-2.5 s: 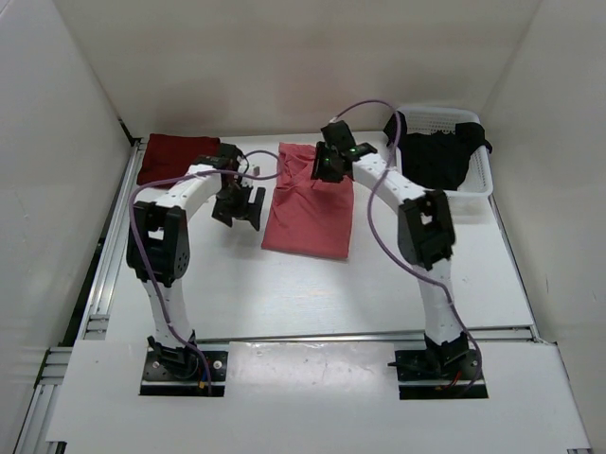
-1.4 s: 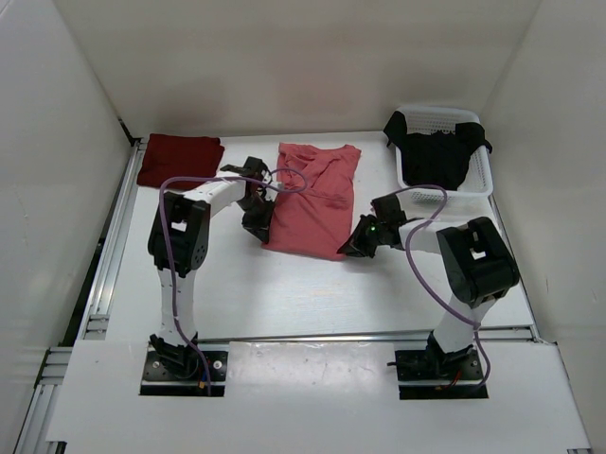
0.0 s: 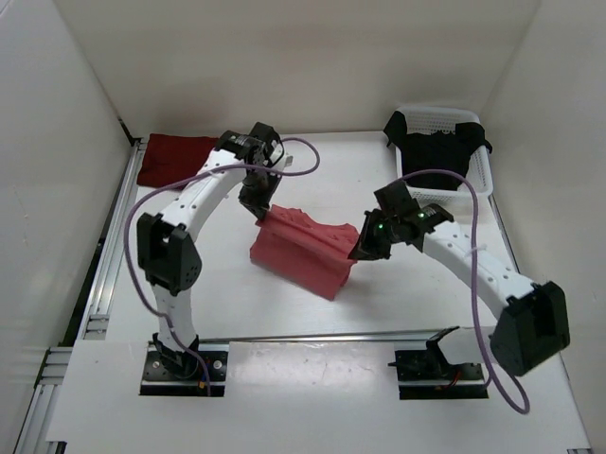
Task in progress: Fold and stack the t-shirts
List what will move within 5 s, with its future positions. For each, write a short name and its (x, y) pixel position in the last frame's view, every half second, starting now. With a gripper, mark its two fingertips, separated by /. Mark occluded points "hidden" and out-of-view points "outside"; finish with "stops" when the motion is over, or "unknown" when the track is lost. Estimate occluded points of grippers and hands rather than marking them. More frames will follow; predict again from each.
pink t-shirt: (305, 249) (305, 248) (306, 247) (306, 247) (306, 245) (306, 245) (306, 245) (303, 241) (290, 228) (272, 205) (235, 162)
robot's left gripper: (262, 218)/(262, 218) (262, 209)/(267, 210) (242, 196)/(256, 200) (272, 221)/(279, 223) (266, 201)/(287, 209) (254, 208)/(280, 212) (252, 231)/(276, 233) (264, 242)/(282, 241) (278, 250)/(279, 250) (241, 195)/(243, 195) (209, 158)/(211, 158)
robot's right gripper: (350, 257)/(350, 257) (351, 238)/(351, 239) (349, 203)/(354, 205) (313, 248)/(313, 248) (323, 210)/(323, 210) (338, 182)/(351, 187) (346, 249)/(361, 256) (339, 252)/(353, 259) (340, 249)/(354, 256) (353, 234)/(367, 241) (356, 236)/(371, 243)

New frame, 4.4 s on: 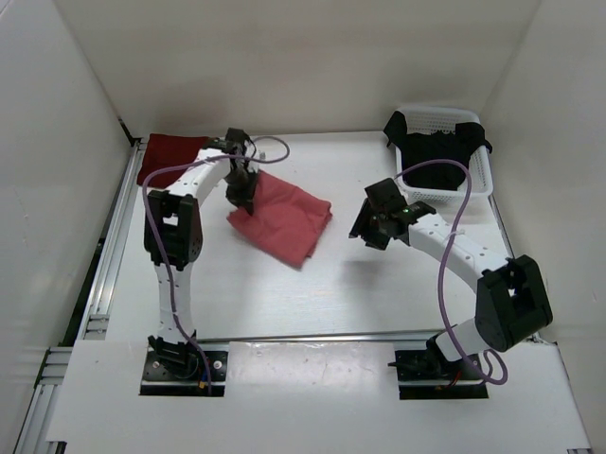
pink t-shirt: (281, 218) (242, 164) (214, 161) (200, 159) (187, 158) (183, 159) (179, 160) stops
robot's left gripper: (250, 213)/(251, 213) (215, 159)/(216, 159) (184, 157)/(185, 157) (164, 157)/(165, 157) (148, 159)/(150, 159) (125, 164)/(147, 160) (114, 158)/(138, 152) (119, 146)/(144, 140) (112, 157)/(135, 151) (107, 150)/(138, 142) (157, 176)/(188, 171)
robot's right gripper: (351, 235)/(366, 243) (356, 236)/(371, 243) (356, 238)/(371, 245) (355, 241)/(370, 247) (353, 238)/(368, 243) (349, 235)/(364, 239) (352, 233)/(368, 238) (365, 235)/(382, 241) (361, 233)/(378, 237) (372, 201)/(393, 208) (445, 132)/(465, 146)

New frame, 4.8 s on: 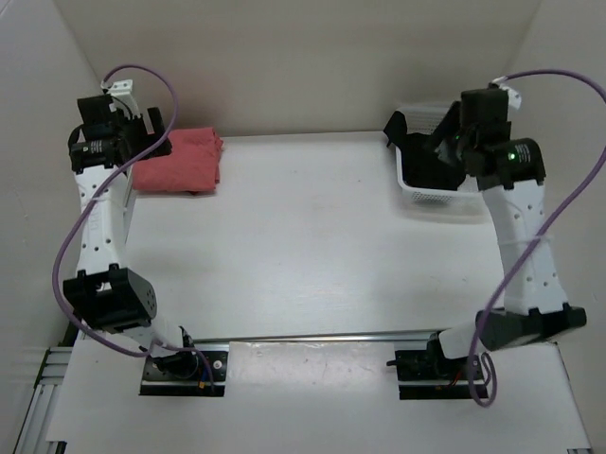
black t-shirt: (436, 154) (436, 154) (436, 154) (434, 153) (435, 130) (374, 141) (308, 243) (290, 284) (290, 283) (289, 282) (289, 267)
robot's left gripper: (137, 150)/(169, 144) (148, 169)/(183, 166) (115, 179)/(154, 173) (90, 196)/(130, 185) (108, 200)/(147, 190) (116, 202)/(154, 194) (122, 200)/(159, 192) (178, 212)/(212, 215) (252, 280)/(274, 301) (277, 317)/(287, 348) (272, 328)/(272, 328)
robot's right gripper: (430, 144)/(453, 157) (429, 160)/(446, 175) (417, 161)/(427, 169) (428, 161)/(428, 161) (450, 83)/(450, 83) (397, 40)/(397, 40) (320, 112)/(320, 112) (330, 185)/(355, 190) (346, 294)/(368, 301) (336, 293)/(349, 298) (345, 284)/(345, 284)

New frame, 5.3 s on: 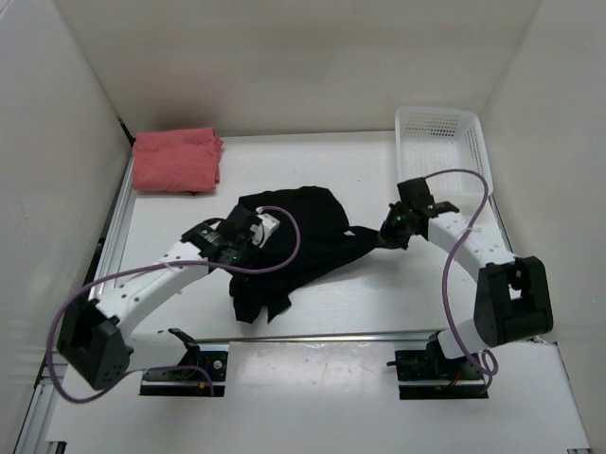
black t-shirt: (291, 246) (305, 237) (302, 237) (300, 238) (298, 238) (299, 238) (303, 233) (289, 169) (292, 201) (295, 229) (291, 128)
robot's left gripper: (244, 272)/(245, 272) (207, 270)/(209, 270) (192, 271)/(217, 271) (212, 259)/(239, 269) (219, 251)/(245, 261) (231, 261)/(238, 264) (212, 253)/(212, 253) (146, 125)/(146, 125) (161, 213)/(161, 213) (173, 256)/(173, 256) (139, 62)/(139, 62)
robot's right gripper: (374, 244)/(374, 244) (400, 202)/(400, 202) (386, 200)/(406, 208) (335, 287)/(356, 292) (326, 294)/(338, 299) (333, 298)/(333, 298) (372, 285)/(372, 285) (434, 120)/(434, 120) (414, 253)/(414, 253) (398, 269)/(398, 269) (446, 94)/(446, 94)

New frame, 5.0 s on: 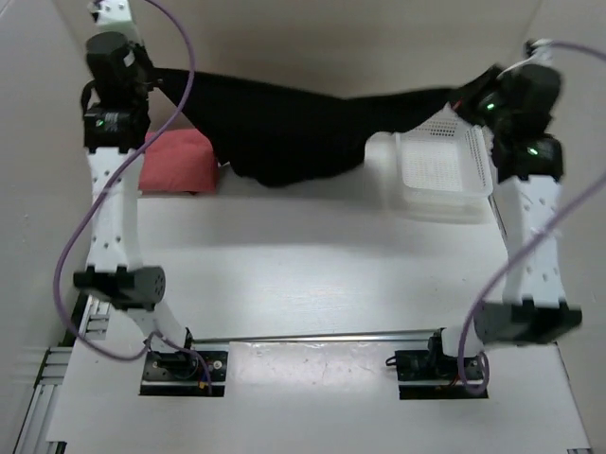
black t-shirt: (291, 128) (297, 178) (291, 223) (290, 220) (290, 217) (288, 231) (287, 241) (286, 243) (287, 243) (292, 244) (304, 246)
robot's left gripper: (139, 62)/(139, 62) (178, 189)/(178, 189) (176, 294)/(176, 294) (173, 287)/(173, 287) (178, 246)/(178, 246) (168, 311)/(168, 311) (149, 318)/(181, 319) (160, 243)/(189, 242) (161, 240)/(186, 237) (165, 242)/(190, 239) (178, 226)/(202, 224)
robot's right gripper: (446, 93)/(446, 93) (412, 235)/(412, 235) (408, 293)/(408, 293) (412, 249)/(412, 249) (395, 226)/(395, 226) (401, 312)/(401, 312) (399, 300)/(416, 318) (394, 246)/(419, 255) (393, 252)/(403, 255) (423, 268)/(423, 268) (438, 275)/(438, 275)

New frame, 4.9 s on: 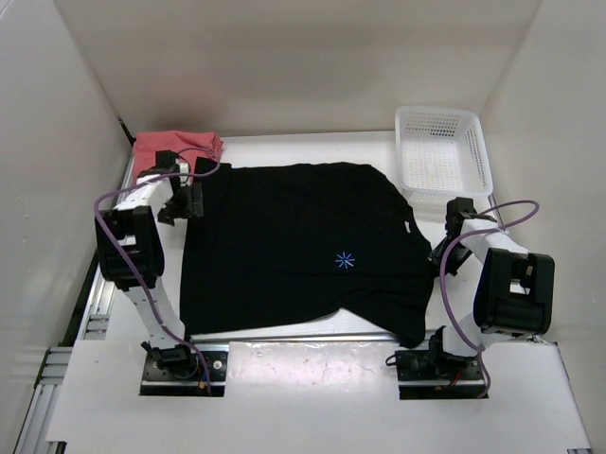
black t-shirt: (303, 246) (307, 246) (307, 246) (307, 246) (307, 246) (307, 245) (306, 242) (304, 234) (303, 220) stops
robot's left gripper: (175, 224)/(200, 222) (174, 226)/(199, 225) (173, 236)/(205, 238) (180, 312)/(210, 321) (200, 313)/(216, 321) (212, 313)/(212, 313) (212, 307)/(212, 307) (204, 273)/(204, 273) (204, 248)/(204, 248) (199, 231)/(203, 232) (163, 198)/(184, 200)
robot's right gripper: (436, 276)/(436, 276) (439, 268)/(447, 275) (424, 262)/(449, 283) (398, 302)/(423, 323) (401, 306)/(425, 329) (397, 311)/(424, 331) (403, 333)/(408, 336) (413, 276)/(413, 276) (403, 222)/(403, 222) (393, 208)/(404, 210) (398, 207)/(415, 211)

